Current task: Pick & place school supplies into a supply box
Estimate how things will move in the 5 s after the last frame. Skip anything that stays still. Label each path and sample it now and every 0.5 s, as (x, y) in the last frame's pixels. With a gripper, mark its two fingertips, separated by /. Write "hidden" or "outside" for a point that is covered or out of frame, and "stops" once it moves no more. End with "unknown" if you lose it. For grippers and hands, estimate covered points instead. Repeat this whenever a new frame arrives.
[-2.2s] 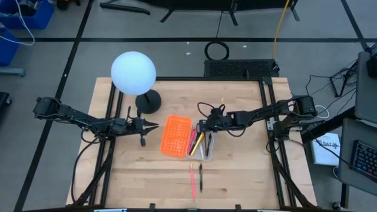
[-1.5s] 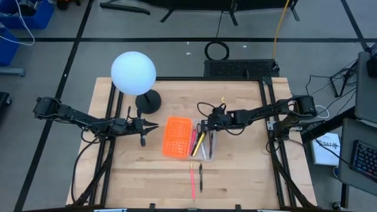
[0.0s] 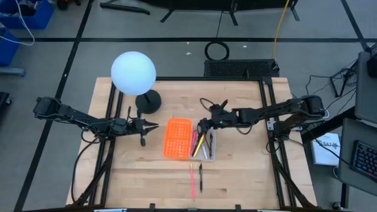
robot's left gripper: (159, 125)/(159, 127) (159, 125)/(159, 127) (159, 124)/(159, 126) (158, 122)/(158, 123) (157, 136)/(157, 138) (157, 133)/(157, 134) (157, 134)/(157, 136) (166, 146)/(166, 148) (196, 163)/(195, 165) (217, 167)/(216, 169) (215, 166)/(215, 168)
robot's right gripper: (197, 122)/(203, 121) (214, 122)/(216, 119) (225, 123)/(225, 123) (232, 123)/(232, 123) (233, 121)/(233, 121) (233, 121)/(233, 121) (233, 121)/(233, 121) (232, 122)/(232, 122) (233, 120)/(233, 120) (233, 129)/(233, 129) (232, 129)/(232, 129)

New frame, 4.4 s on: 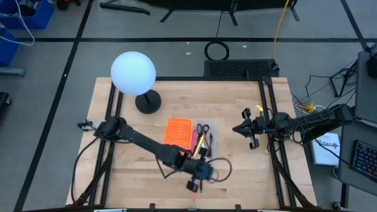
robot's left gripper: (212, 170)/(211, 172) (216, 163)/(216, 165) (210, 166)/(209, 167) (200, 175)/(198, 176) (196, 177)/(194, 178) (200, 177)/(198, 177) (191, 163)/(189, 163) (188, 167)/(184, 167) (193, 168)/(186, 168) stops

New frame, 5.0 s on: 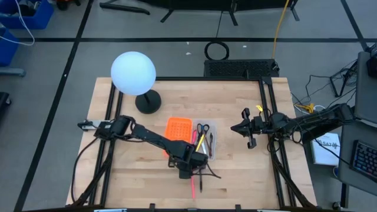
pink pencil: (193, 182) (189, 182) (190, 184) (196, 174) (196, 148) (196, 138) stops
robot's left gripper: (193, 167)/(187, 167) (185, 170)/(183, 170) (187, 170)/(186, 170) (196, 159)/(196, 159) (201, 132)/(201, 132) (199, 125)/(199, 125) (199, 128)/(198, 128) (202, 128)/(197, 127) (186, 129)/(185, 129) (169, 122)/(169, 122) (159, 123)/(159, 123)

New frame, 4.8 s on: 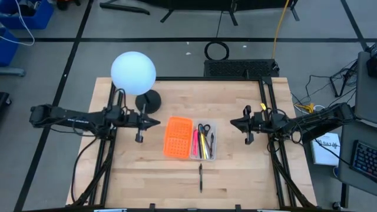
robot's right gripper: (230, 122)/(230, 122) (224, 127)/(224, 127) (201, 157)/(201, 157) (202, 188)/(202, 188) (200, 189)/(204, 185) (199, 184)/(207, 181) (199, 178)/(208, 175) (204, 178)/(211, 176) (207, 172)/(211, 170) (212, 175)/(213, 174) (209, 175)/(210, 174)

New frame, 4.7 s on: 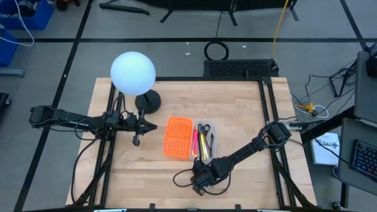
robot's right gripper: (212, 175)/(213, 174) (207, 175)/(207, 175) (194, 179)/(195, 178) (189, 157)/(190, 157) (201, 141)/(202, 141) (203, 140)/(203, 140) (201, 144)/(205, 144) (200, 138)/(205, 137) (205, 138)/(208, 135) (210, 143)/(210, 142) (230, 130)/(230, 130)

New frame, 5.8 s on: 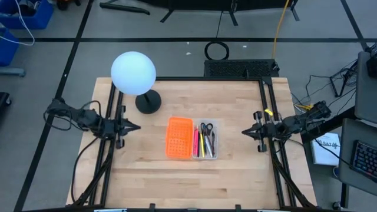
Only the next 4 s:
robot's right gripper: (244, 130)/(244, 130) (241, 137)/(241, 137) (238, 128)/(238, 128) stops

